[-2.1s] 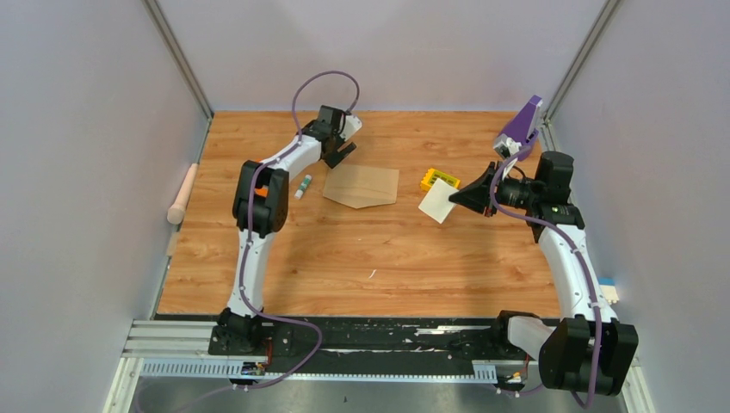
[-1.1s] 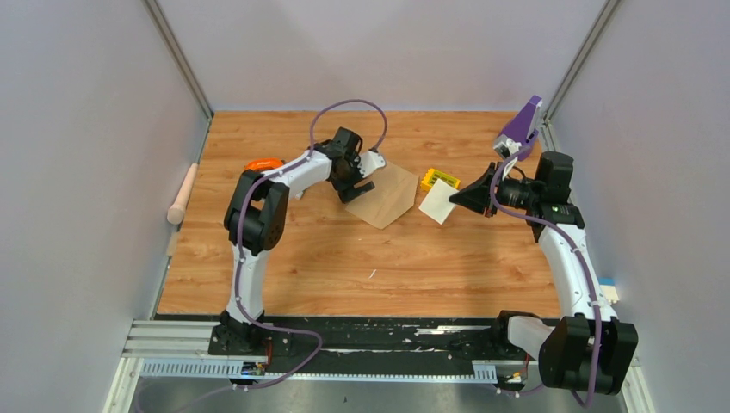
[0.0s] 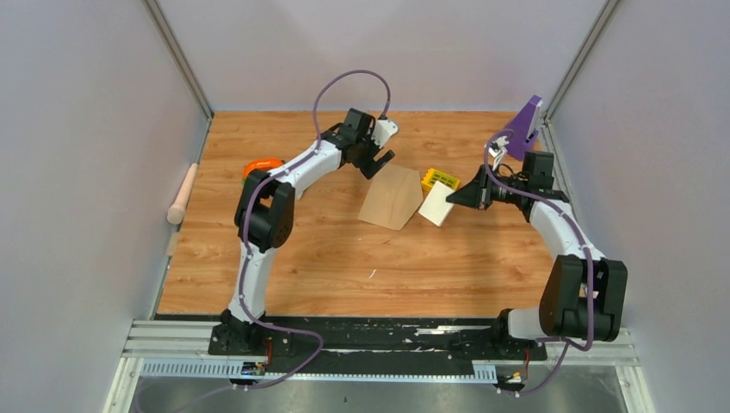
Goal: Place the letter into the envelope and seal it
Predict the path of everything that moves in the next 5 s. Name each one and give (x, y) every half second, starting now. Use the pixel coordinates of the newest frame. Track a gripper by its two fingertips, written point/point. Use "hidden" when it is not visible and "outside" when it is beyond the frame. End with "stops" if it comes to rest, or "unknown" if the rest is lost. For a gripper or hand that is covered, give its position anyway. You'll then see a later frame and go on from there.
white folded letter: (437, 203) (454, 190) (457, 188) (456, 189) (448, 189) (421, 172) (408, 182) (404, 188) (401, 193) stops
robot's left gripper: (358, 150)/(376, 171) (387, 164)/(402, 187) (385, 169)/(400, 191) (378, 166)/(393, 189) (359, 150)/(380, 170) (352, 165)/(374, 173) (358, 178)/(379, 182) (360, 182)/(379, 183) stops
robot's right gripper: (446, 198)/(447, 198) (464, 186)/(464, 186) (468, 185)/(468, 185) (467, 186)/(468, 186) (459, 187)/(460, 187) (428, 168)/(428, 168) (415, 175)/(415, 175) (411, 182)/(411, 182) (408, 187)/(408, 187) stops

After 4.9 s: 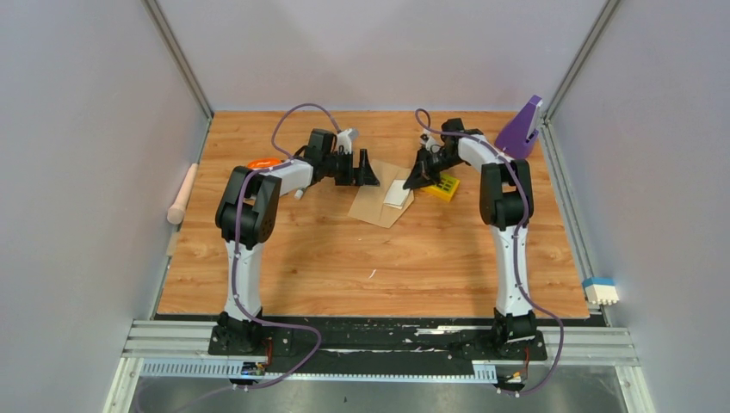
white folded letter: (397, 194) (395, 195) (394, 195) (395, 196) (398, 196) (388, 198) (379, 200) (378, 200) (377, 200) (375, 198) (369, 197)
robot's right gripper: (404, 188)/(405, 189) (402, 190)/(402, 190) (399, 190)/(399, 191) (397, 188)/(400, 190) (398, 188)/(405, 191) (389, 189)/(397, 192) (381, 189)/(391, 191) (386, 182)/(395, 184) (382, 197)/(390, 200) (379, 199)/(387, 202) (371, 197)/(378, 200)

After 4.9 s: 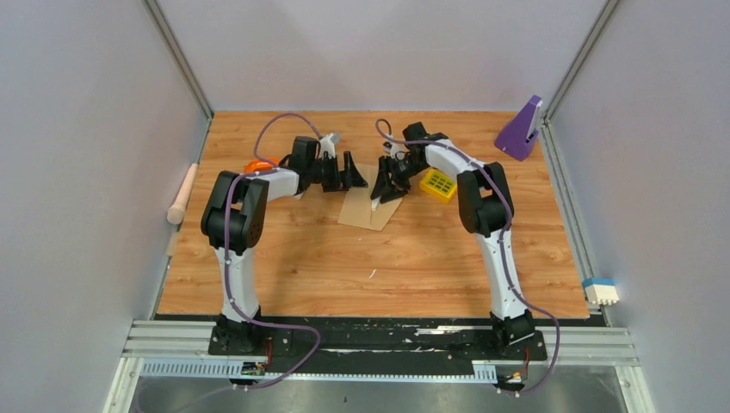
robot's left gripper: (349, 188)/(367, 185) (349, 188)/(367, 184) (345, 170)/(363, 166) (346, 178)/(364, 174) (347, 178)/(364, 173) (348, 179)/(364, 173) (348, 179)/(364, 174) (348, 179)/(365, 174) (349, 180)/(365, 174) (345, 184)/(362, 180) (338, 194)/(356, 193)
robot's right gripper: (372, 199)/(380, 202) (372, 197)/(380, 199) (377, 187)/(385, 189) (376, 189)/(384, 191) (373, 187)/(381, 189) (369, 186)/(377, 187) (370, 186)/(379, 187) (369, 186)/(377, 187) (375, 184)/(386, 185) (402, 179)/(414, 177) (423, 186)/(434, 187)

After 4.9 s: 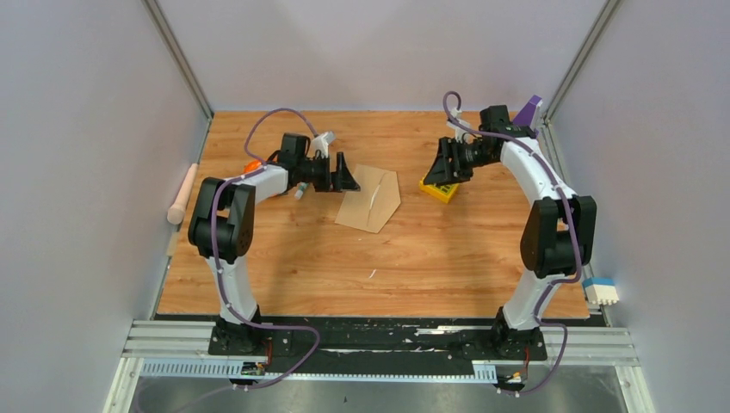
green and white glue stick: (303, 186) hidden hidden hidden (303, 186) (303, 186) (303, 186) (319, 185) (359, 196) (385, 210) (387, 216)
small white glue cap: (298, 195) hidden hidden hidden (298, 195) (298, 195) (298, 195) (312, 195) (350, 204) (375, 217) (375, 222)
robot's left gripper: (342, 189)/(359, 188) (334, 196)/(353, 196) (348, 208)/(365, 212) (333, 201)/(353, 205) (300, 161)/(326, 170) (297, 178)/(318, 186) (299, 183)/(312, 188) (313, 187)/(313, 187) (374, 193)/(374, 193) (388, 211)/(388, 211) (393, 217)/(393, 217)
robot's right gripper: (423, 183)/(434, 184) (423, 188)/(433, 189) (427, 186)/(436, 188) (427, 185)/(437, 187) (426, 187)/(436, 189) (426, 188)/(435, 190) (425, 188)/(435, 190) (423, 189)/(432, 191) (400, 205)/(408, 206) (394, 214)/(400, 215) (394, 215)/(400, 216)

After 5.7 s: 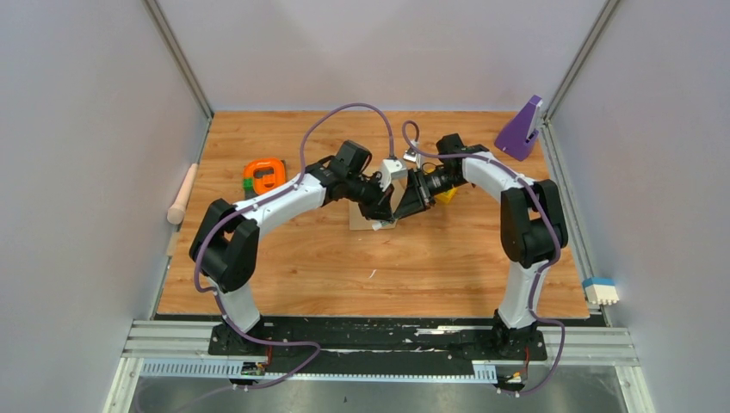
green and white glue stick: (388, 219) (397, 215) (403, 209) (403, 207) (401, 209) (405, 206) (410, 202) (416, 200) (423, 197) stops
small white glue cap: (376, 225) hidden hidden (391, 211) (389, 215) hidden hidden (471, 287) (471, 298) (470, 315) (469, 322)
robot's left gripper: (394, 220)/(394, 220) (385, 207)/(395, 228) (383, 206)/(391, 223) (388, 217)/(393, 228) (391, 221)/(392, 225) (383, 219)/(385, 223) (375, 218)/(378, 223) (356, 201)/(361, 208) (364, 200)/(375, 219) stops
robot's right gripper: (395, 215)/(397, 216) (400, 212)/(402, 213) (411, 203)/(412, 204) (408, 205)/(409, 206) (405, 206)/(406, 207) (410, 203)/(411, 204) (414, 200)/(416, 201) (415, 200)/(416, 201) (437, 192)/(438, 193) stops

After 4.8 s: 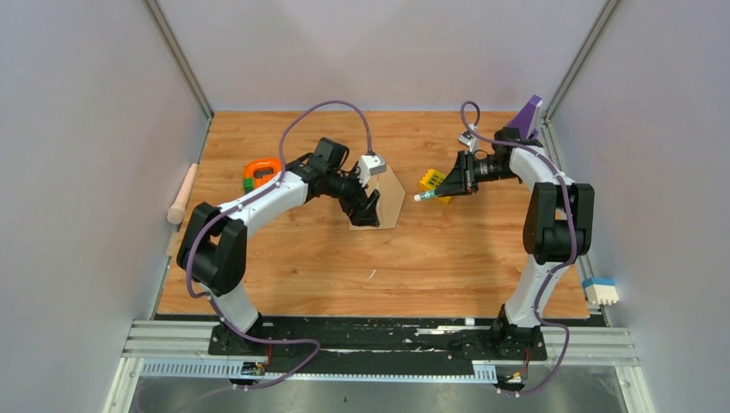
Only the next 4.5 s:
green and white glue stick: (427, 195) (426, 196) (424, 196) (411, 207) (433, 194) (433, 193) (414, 204) (411, 209) stops
robot's left gripper: (368, 203)/(379, 224) (369, 203)/(379, 224) (371, 202)/(381, 223) (388, 199)/(394, 221) (394, 205)/(400, 228) (395, 205)/(401, 230) (400, 190)/(408, 216) (403, 202)/(410, 224) (407, 212)/(410, 224) (408, 218)/(409, 222)
robot's right gripper: (436, 192)/(437, 193) (435, 192)/(437, 193) (433, 193)/(434, 195) (419, 204)/(420, 205) (440, 191)/(441, 193) (446, 187)/(447, 189) (421, 202)/(421, 203) (416, 207)/(416, 208) stops

